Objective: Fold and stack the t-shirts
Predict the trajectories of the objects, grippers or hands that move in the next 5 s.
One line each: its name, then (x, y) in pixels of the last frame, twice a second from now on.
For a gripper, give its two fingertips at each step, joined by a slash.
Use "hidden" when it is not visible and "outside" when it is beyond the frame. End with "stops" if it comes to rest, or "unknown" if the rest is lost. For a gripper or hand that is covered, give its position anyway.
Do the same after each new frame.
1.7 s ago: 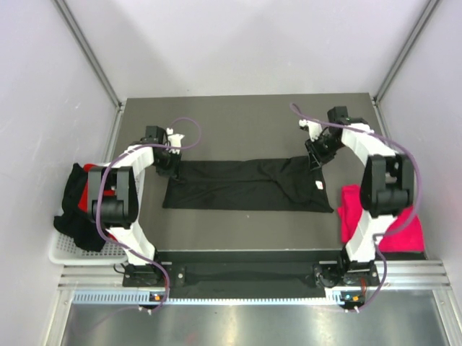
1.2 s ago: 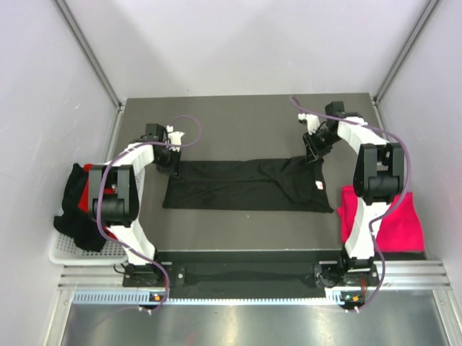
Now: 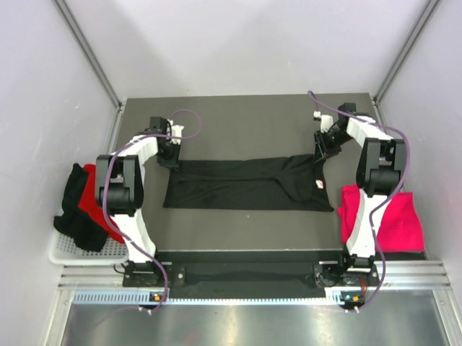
robot's left gripper: (176, 169)/(177, 169) (174, 164)/(175, 165) (168, 143)/(170, 144) (174, 153)/(175, 153) (176, 157)/(177, 157) (176, 157)/(177, 157) (176, 161)/(178, 161) (176, 161)/(177, 161) (171, 153)/(174, 154) (173, 158)/(174, 159) (170, 159)/(172, 160)
robot's right gripper: (315, 162)/(319, 161) (317, 161)/(321, 160) (332, 150)/(337, 149) (322, 148)/(326, 147) (318, 151)/(322, 150) (317, 155)/(319, 154) (320, 155)/(320, 155) (321, 155)/(321, 155) (324, 153)/(331, 152) (309, 163)/(312, 159) (300, 186)/(303, 181)

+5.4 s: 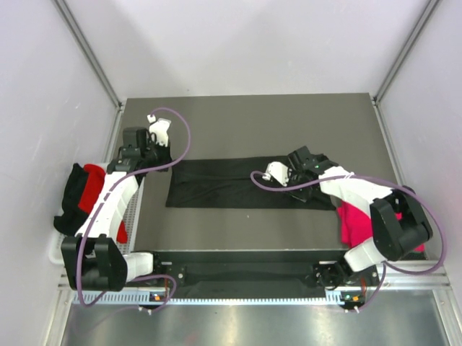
robot's right gripper: (297, 196)/(299, 191) (296, 196)/(298, 190) (296, 196)/(298, 190) (297, 200)/(298, 194) (299, 191)/(299, 190) (303, 174)/(303, 173) (304, 163)/(306, 159) (298, 183)/(300, 180) (294, 182)/(296, 178) (293, 181)/(295, 177) (292, 177)/(292, 177)

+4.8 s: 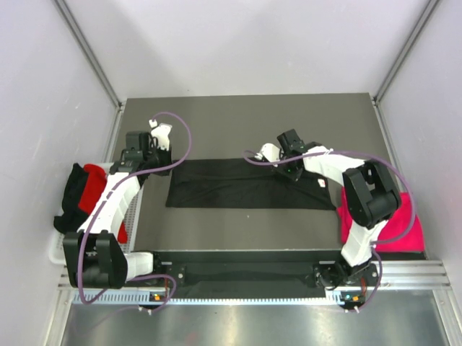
robot's right gripper: (291, 176)/(291, 176) (292, 170)/(292, 170) (289, 178)/(289, 178) (277, 185)/(279, 181) (305, 178)/(307, 176) (313, 182)/(316, 179) (315, 185)/(316, 183) (316, 184)/(316, 183) (316, 187)/(317, 186) (315, 182)/(317, 180) (313, 174)/(315, 172)

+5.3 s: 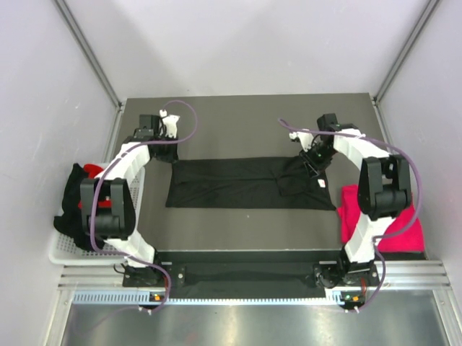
black t-shirt with white label: (251, 183) (251, 183) (251, 183) (251, 183) (252, 182) (252, 182) (252, 182) (251, 178) (248, 171) (246, 168) (245, 168)
robot's left gripper: (176, 159)/(178, 159) (177, 161)/(180, 162) (174, 159)/(179, 160) (176, 159)/(176, 159) (176, 159)/(176, 159) (176, 159)/(176, 159) (176, 160)/(176, 160) (175, 161)/(175, 161) (171, 162)/(172, 162) (177, 153)/(182, 156) (180, 203)/(184, 207)
robot's right gripper: (311, 176)/(314, 174) (311, 170)/(314, 167) (311, 170)/(314, 167) (314, 167)/(318, 164) (319, 165)/(324, 163) (326, 164)/(331, 161) (326, 179)/(331, 176) (326, 173)/(326, 173) (311, 141)/(311, 141) (301, 135)/(301, 135) (302, 135)/(302, 135)

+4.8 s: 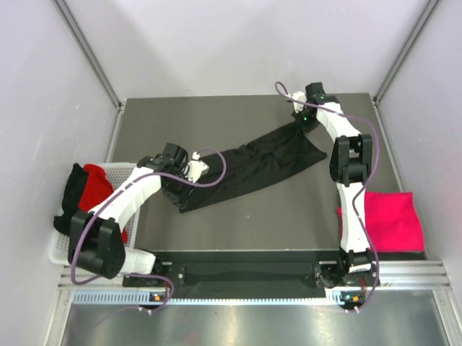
black t-shirt with white label: (245, 168) (245, 168) (246, 169) (247, 172) (248, 175) (252, 180) stops
robot's left gripper: (180, 203)/(184, 206) (181, 208)/(185, 212) (184, 210)/(184, 210) (197, 221)/(197, 221) (217, 237)/(217, 237) (246, 246)/(246, 246) (253, 212)/(254, 218) (216, 197)/(219, 200) (210, 192)/(214, 194) (212, 183)/(218, 187) (231, 147)/(237, 147)
robot's right gripper: (301, 135)/(302, 135) (302, 135)/(302, 135) (302, 135)/(302, 135) (291, 126)/(292, 125) (278, 117)/(279, 116) (275, 105)/(275, 105) (285, 110)/(294, 105) (298, 131)/(308, 131) (297, 137)/(303, 138) (299, 133)/(305, 134) (301, 136)/(309, 137)

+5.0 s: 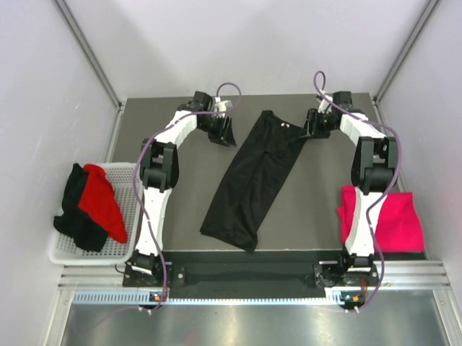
black t-shirt with white label: (253, 181) (253, 181) (253, 180) (241, 173) (236, 172) stops
robot's left gripper: (231, 146)/(237, 146) (242, 144)/(246, 143) (248, 142)/(248, 142) (225, 137)/(225, 137) (211, 142)/(215, 140) (198, 153)/(203, 152) (192, 198)/(199, 196) (197, 198)/(200, 198) stops
robot's right gripper: (300, 136)/(309, 138) (310, 141)/(319, 142) (313, 144)/(322, 144) (313, 144)/(322, 144) (312, 144)/(321, 145) (294, 172)/(302, 172) (284, 205)/(293, 203) (271, 184)/(278, 184) (257, 208)/(264, 207) (259, 202)/(264, 201) (259, 160)/(264, 161)

